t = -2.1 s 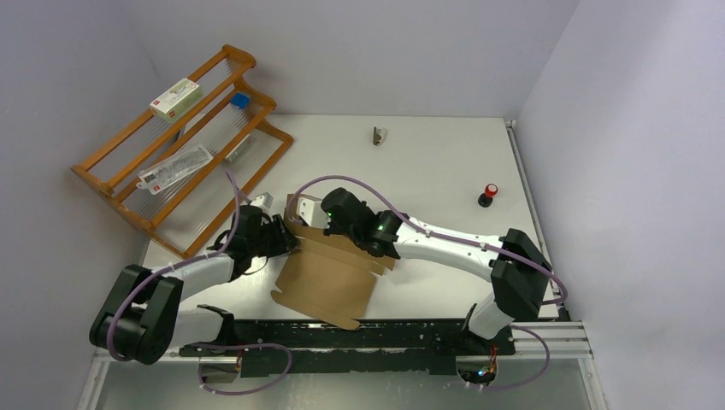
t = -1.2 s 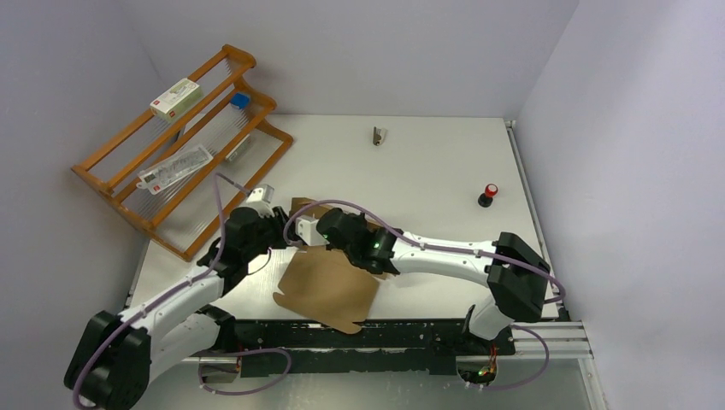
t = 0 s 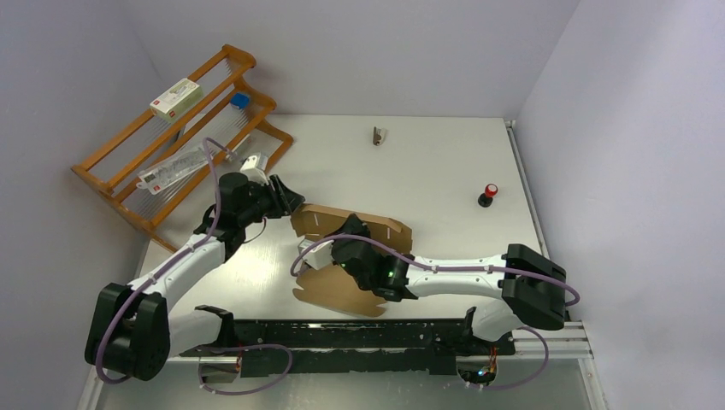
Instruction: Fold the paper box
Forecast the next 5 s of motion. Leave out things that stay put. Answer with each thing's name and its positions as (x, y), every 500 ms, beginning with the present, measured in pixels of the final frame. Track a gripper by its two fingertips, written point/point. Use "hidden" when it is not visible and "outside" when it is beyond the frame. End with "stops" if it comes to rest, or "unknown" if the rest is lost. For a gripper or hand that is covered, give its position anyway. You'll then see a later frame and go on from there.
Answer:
brown cardboard box: (348, 258) (347, 259) (346, 261) (346, 264) (346, 268) (344, 272) (343, 273) (338, 263) stops
robot's left gripper: (294, 199)/(303, 198) (299, 206)/(304, 206) (301, 217)/(305, 216) (303, 222)/(307, 221) (303, 221)/(305, 220) (295, 220)/(295, 220) (292, 219)/(292, 219) (302, 199)/(302, 199) (304, 201)/(305, 201) (302, 210)/(304, 210) (288, 205)/(298, 205)
robot's right gripper: (350, 215)/(350, 215) (350, 217)/(350, 217) (348, 219)/(348, 218) (350, 221)/(350, 221) (352, 224)/(352, 223) (353, 229)/(353, 225) (361, 230)/(361, 227) (359, 222)/(359, 221) (364, 224)/(364, 224) (361, 230)/(361, 230) (362, 232)/(362, 232)

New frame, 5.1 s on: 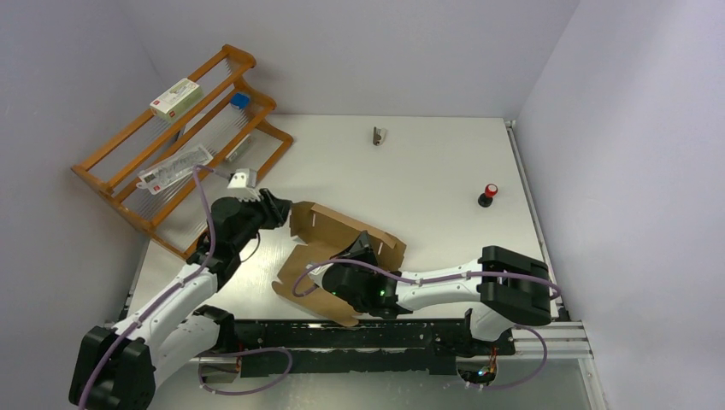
robot's left gripper: (279, 201)/(290, 201) (273, 205)/(284, 204) (294, 206)/(300, 208) (297, 218)/(303, 220) (305, 230)/(310, 232) (305, 228)/(309, 230) (305, 231)/(306, 232) (299, 223)/(307, 226) (299, 231)/(313, 235) stops
robot's right gripper: (363, 232)/(363, 232) (363, 232)/(363, 231) (362, 231)/(362, 231) (360, 231)/(360, 231) (358, 231)/(358, 231) (357, 237)/(357, 236) (345, 240)/(343, 232) (360, 204)/(371, 190) (407, 227)/(422, 223) (400, 244)/(411, 242) (398, 250)/(404, 249)

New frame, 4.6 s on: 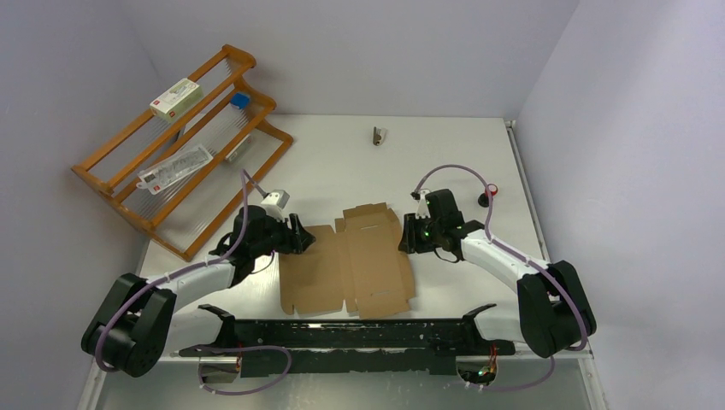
brown cardboard box: (349, 264) (347, 265) (344, 265) (345, 263) (349, 251) (352, 246) (358, 253) (358, 271) stops
robot's left gripper: (300, 235)/(315, 238) (300, 233)/(314, 236) (300, 233)/(314, 235) (299, 232)/(314, 235) (287, 206)/(304, 207) (261, 199)/(281, 195) (266, 212)/(282, 208) (283, 219)/(293, 218) (297, 229)/(303, 231) (302, 239)/(308, 242) (308, 247)/(315, 250)
robot's right gripper: (400, 247)/(408, 246) (397, 251)/(403, 251) (396, 256)/(400, 255) (396, 255)/(398, 255) (386, 210)/(386, 210) (375, 200)/(375, 199) (361, 207)/(361, 207) (357, 224)/(357, 224) (353, 230)/(353, 229) stops

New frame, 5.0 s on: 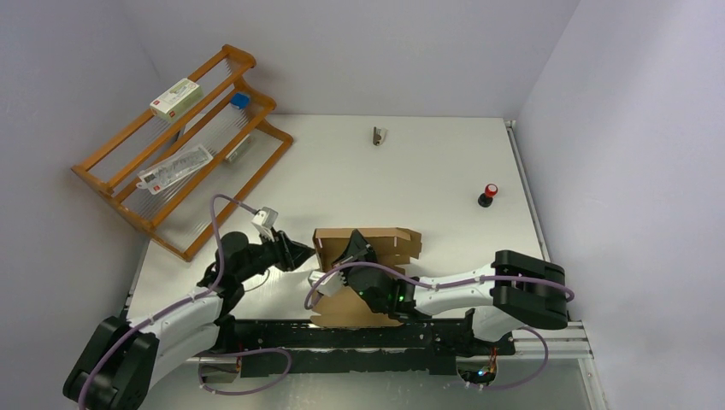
brown cardboard box: (360, 275) (356, 279) (350, 281) (343, 283) (339, 284) stops
robot's left gripper: (308, 247)/(314, 250) (312, 247)/(319, 251) (309, 239)/(317, 243) (311, 236)/(315, 238) stops
robot's right gripper: (353, 232)/(353, 231) (351, 237)/(350, 236) (347, 240)/(347, 239) (344, 241)/(344, 240) (343, 241)/(343, 241) (341, 242)/(341, 242) stops

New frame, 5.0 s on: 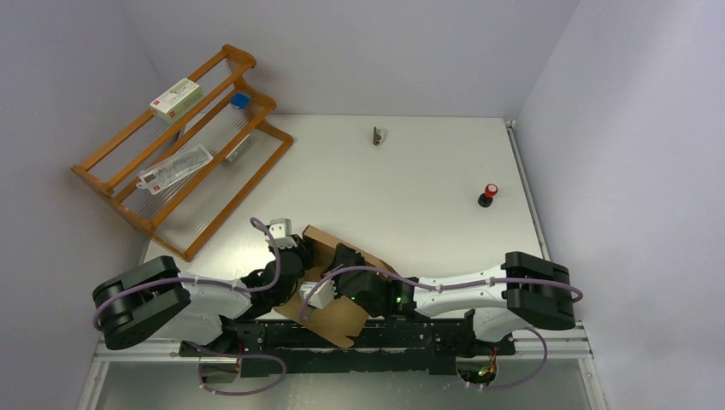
robot's left gripper: (307, 239)/(312, 238) (307, 240)/(311, 240) (307, 238)/(311, 237) (305, 240)/(309, 238) (295, 246)/(306, 242) (286, 245)/(305, 243) (275, 245)/(299, 243) (272, 232)/(299, 229) (268, 221)/(294, 215) (288, 217)/(310, 213) (293, 217)/(312, 214)
robot's right gripper: (337, 246)/(337, 246) (337, 246)/(337, 246) (337, 245)/(337, 244) (336, 245)/(336, 244) (335, 247)/(335, 247) (340, 243)/(340, 242) (335, 238)/(334, 237) (333, 242)/(332, 234) (337, 236)/(345, 219) (368, 243)/(389, 235) (374, 247)/(390, 245)

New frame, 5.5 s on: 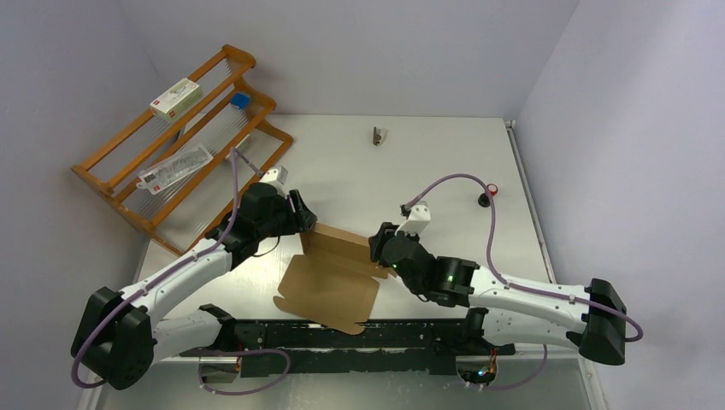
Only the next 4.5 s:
brown cardboard box: (332, 277) (325, 281) (325, 281) (325, 274) (325, 256) (320, 241) stops
robot's left gripper: (300, 218)/(315, 217) (298, 221)/(313, 218) (290, 214)/(309, 212) (289, 217)/(309, 214) (274, 206)/(295, 201) (260, 200)/(282, 192) (255, 198)/(278, 190) (251, 214)/(271, 205) (258, 219)/(274, 211) (263, 217)/(277, 211)
robot's right gripper: (371, 237)/(385, 238) (360, 241)/(371, 240) (369, 241)/(387, 238) (385, 265)/(393, 262) (375, 226)/(377, 225) (362, 200)/(364, 197) (358, 187)/(370, 175) (343, 188)/(356, 182) (329, 188)/(341, 184) (331, 196)/(341, 193)

